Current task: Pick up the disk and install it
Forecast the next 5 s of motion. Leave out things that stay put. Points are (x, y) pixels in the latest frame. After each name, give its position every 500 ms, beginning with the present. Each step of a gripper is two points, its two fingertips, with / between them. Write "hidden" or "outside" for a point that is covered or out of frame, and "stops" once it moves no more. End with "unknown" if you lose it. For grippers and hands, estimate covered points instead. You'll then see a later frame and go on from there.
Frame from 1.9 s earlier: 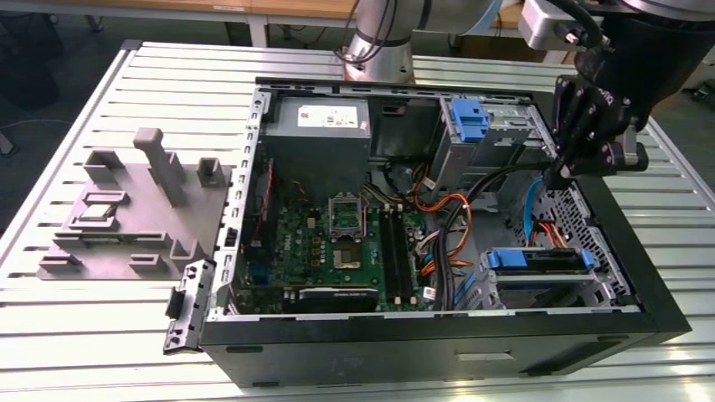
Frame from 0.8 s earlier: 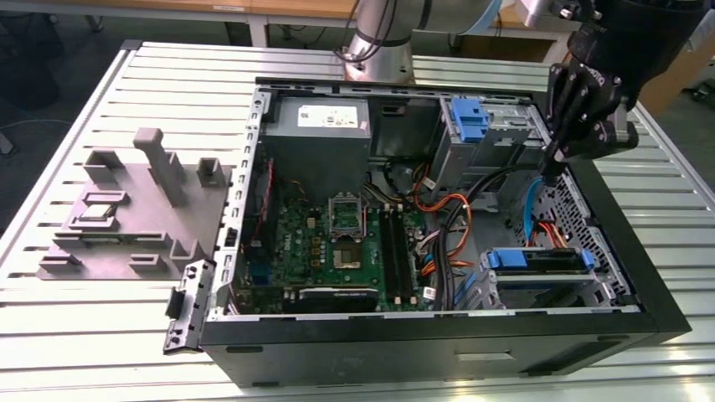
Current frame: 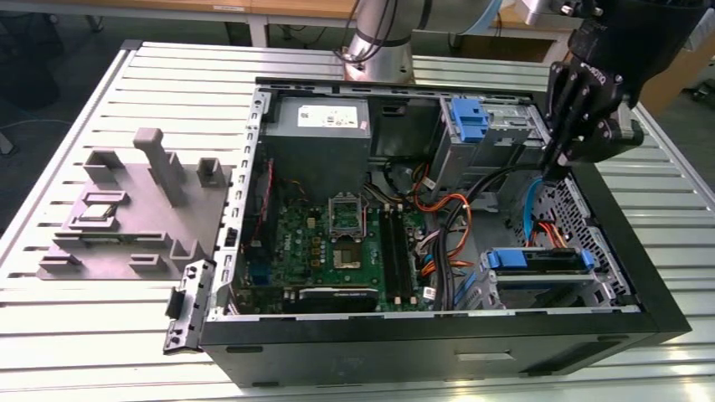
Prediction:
gripper: (550, 171)/(553, 175) (548, 166)/(552, 175) (547, 165)/(551, 173) (545, 170)/(550, 179) (547, 177)/(551, 185) (549, 186)/(549, 186) (550, 191)/(550, 192) (547, 191)/(554, 203) (548, 197)/(555, 207) (550, 204)/(552, 208) (549, 205)/(552, 208)

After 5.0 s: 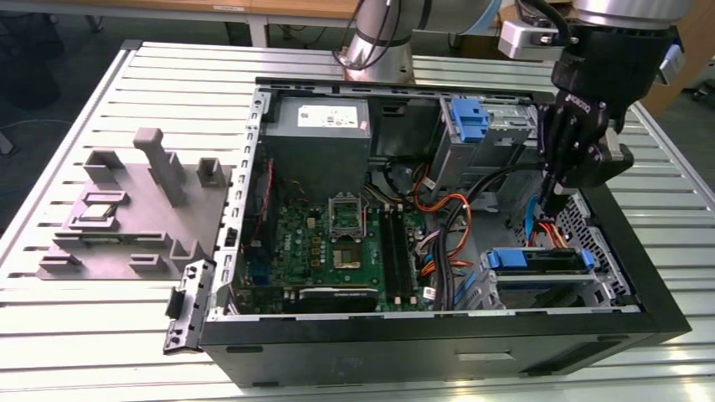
gripper: (549, 205)/(552, 208) (551, 208)/(553, 212) (548, 207)/(550, 211) (541, 207)/(543, 211) (539, 207)/(541, 211) (540, 210)/(542, 214) (540, 210)/(542, 214) (540, 211)/(542, 215) (542, 217)/(544, 221) stops

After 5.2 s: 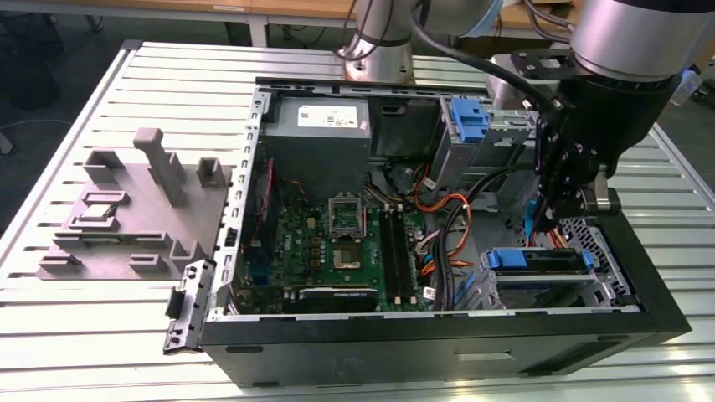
gripper: (544, 220)/(545, 225) (543, 219)/(544, 224) (544, 224)/(546, 229) (545, 225)/(546, 230) (544, 228)/(546, 233) (546, 234)/(547, 239) (547, 239)/(549, 244) stops

